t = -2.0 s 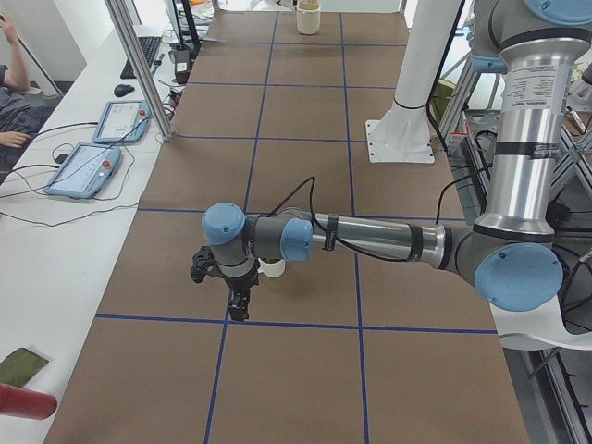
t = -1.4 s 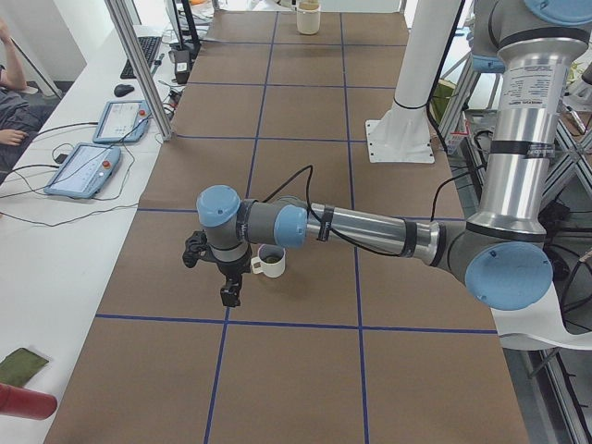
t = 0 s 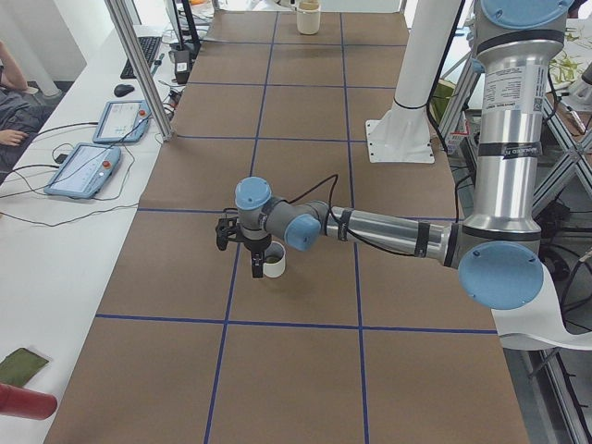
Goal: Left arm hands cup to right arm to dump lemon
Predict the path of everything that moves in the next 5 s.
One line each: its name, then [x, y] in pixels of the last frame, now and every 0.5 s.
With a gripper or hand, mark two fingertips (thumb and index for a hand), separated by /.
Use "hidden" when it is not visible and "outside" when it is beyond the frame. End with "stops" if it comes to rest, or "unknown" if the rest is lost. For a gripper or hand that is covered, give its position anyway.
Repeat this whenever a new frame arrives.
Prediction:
white mug with handle: [270, 262] [270, 262] [270, 262] [270, 252] [267, 234] [255, 189] [243, 144] [250, 119] [254, 114] [257, 109] [256, 103]
robot's left gripper: [259, 274]/[260, 248] [263, 276]/[264, 250] [269, 279]/[269, 257] [270, 267]/[270, 262] [269, 241]/[269, 240] [256, 190]/[256, 189] [246, 147]/[246, 146] [254, 120]/[254, 120] [262, 113]/[261, 112] [262, 109]/[261, 108] [261, 103]/[261, 103]
robot's right gripper: [293, 4]/outside [294, 4]/outside [294, 4]/outside [293, 4]/outside [289, 2]/outside [285, 1]/outside [284, 7]/[280, 1] [275, 15]/[269, 10] [267, 38]/[261, 31] [272, 50]/[263, 45] [281, 71]/[269, 65]

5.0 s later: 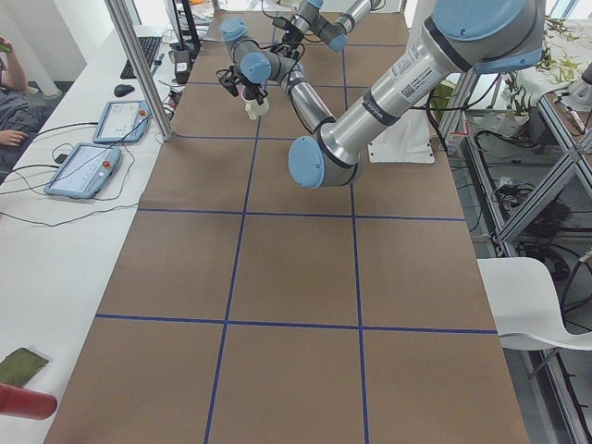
white mug with handle: [256, 103] [263, 102] [270, 101] [275, 98] [280, 95] [282, 94] [284, 93] [286, 92] [286, 92] [283, 91] [279, 89]
robot's left gripper: [262, 103]/[261, 103] [267, 102]/[267, 102] [274, 102]/[274, 101] [282, 99]/[281, 99] [284, 96]/[284, 95] [287, 93]/[286, 93] [289, 92]/[289, 92] [290, 92]/[289, 91] [290, 92]/[289, 90] [294, 95]/[284, 81] [291, 94]/[281, 79]
robot's right gripper: [281, 72]/[269, 66] [292, 88]/[278, 80] [293, 91]/[279, 83] [293, 93]/[279, 84] [294, 94]/[280, 85] [294, 94]/[280, 86] [294, 95]/[280, 86] [294, 95]/[280, 87] [293, 95]/[280, 87] [292, 95]/[280, 87] [287, 91]/[276, 83]

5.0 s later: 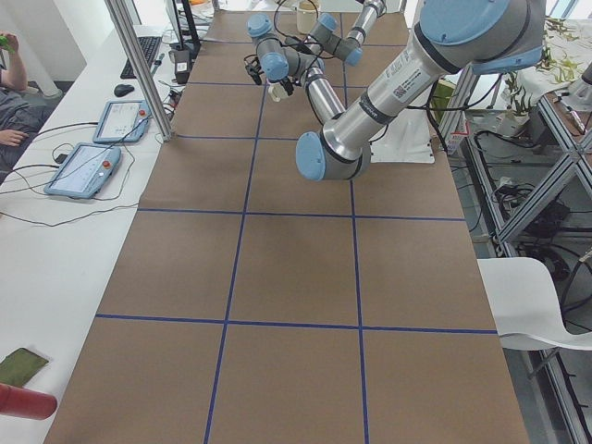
robot's left gripper: [291, 94]/[280, 79] [282, 94]/[271, 79] [279, 92]/[268, 77] [275, 91]/[264, 76] [273, 91]/[262, 75] [272, 89]/[260, 73] [269, 89]/[258, 73] [264, 89]/[253, 72] [260, 89]/[249, 72] [257, 89]/[247, 72] [256, 86]/[246, 68]
robot's right gripper: [287, 90]/[276, 82] [270, 62]/[263, 52] [272, 26]/[268, 16] [282, 4]/outside [294, 2]/[292, 0] outside/[303, 3] outside/[311, 4] outside/[315, 2] outside/[312, 2] outside/[310, 2] outside

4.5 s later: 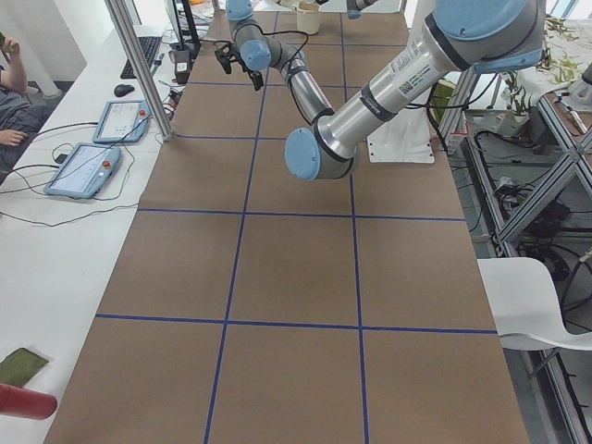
robot's left gripper: [258, 89]/[247, 72] [256, 86]/[246, 69] [256, 82]/[246, 64] [253, 79]/[244, 61] [251, 79]/[242, 60] [251, 79]/[242, 61] [251, 80]/[242, 62] [251, 83]/[243, 65] [252, 85]/[243, 67] [252, 89]/[244, 71] [251, 97]/[244, 78]
robot's right gripper: outside/[310, 2] outside outside outside outside outside outside outside outside outside outside

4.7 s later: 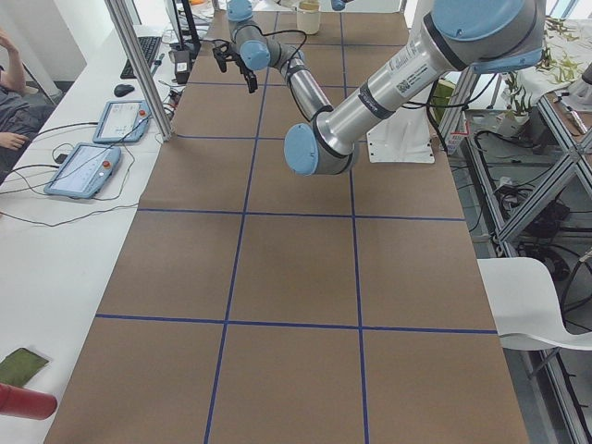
white mug with handle: hidden hidden hidden [244, 16] hidden hidden [266, 82] stops
hand on the right: [3, 41]/[0, 33] [4, 46]/[1, 39] [5, 51]/[1, 44] [6, 56]/[2, 49] [6, 57]/[2, 50] [6, 58]/[2, 50] [6, 53]/[1, 46] [5, 51]/[1, 44] [4, 44]/[1, 36] stops
robot's left gripper: [252, 92]/[244, 74] [249, 103]/[243, 84] [249, 104]/[243, 85] [249, 104]/[243, 85] [249, 104]/[243, 85] [253, 101]/[246, 82] [257, 100]/[250, 80] [263, 96]/[256, 77] [271, 94]/[265, 75] stops
robot's right gripper: outside outside outside [249, 33]/[245, 21] [260, 65]/[254, 51] [269, 83]/[263, 68] [273, 88]/[266, 73] stops

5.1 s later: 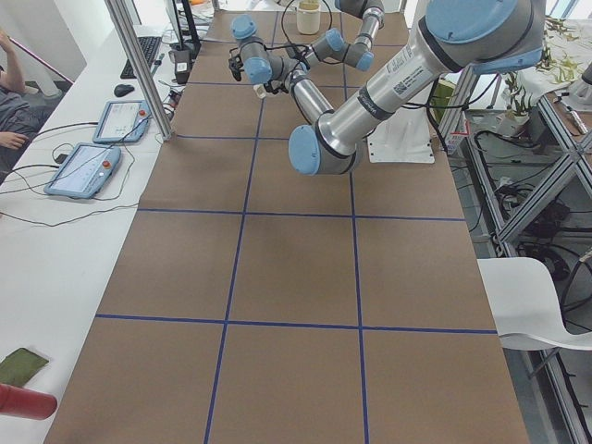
white mug with handle: [266, 83] [266, 83] [266, 83] [266, 83] [266, 83] [265, 83] [257, 82] [248, 81] [239, 94] [229, 127] [219, 160]
robot's left gripper: [271, 91]/[268, 80] [271, 91]/[268, 82] [271, 90]/[268, 83] [270, 91]/[268, 84] [270, 90]/[269, 84] [271, 87]/[271, 87] [270, 87]/[269, 86] [260, 84]/[259, 83] [244, 93]/[244, 92] [218, 107]/[217, 106] [203, 155]/[203, 154]
robot's right gripper: [272, 91]/[266, 76] [272, 91]/[266, 76] [272, 91]/[266, 76] [272, 91]/[266, 76] [272, 91]/[266, 76] [273, 91]/[266, 75] [273, 92]/[266, 75] [273, 92]/[265, 75] [270, 87]/[262, 71] [262, 70]/[255, 57] [264, 50]/[259, 39]

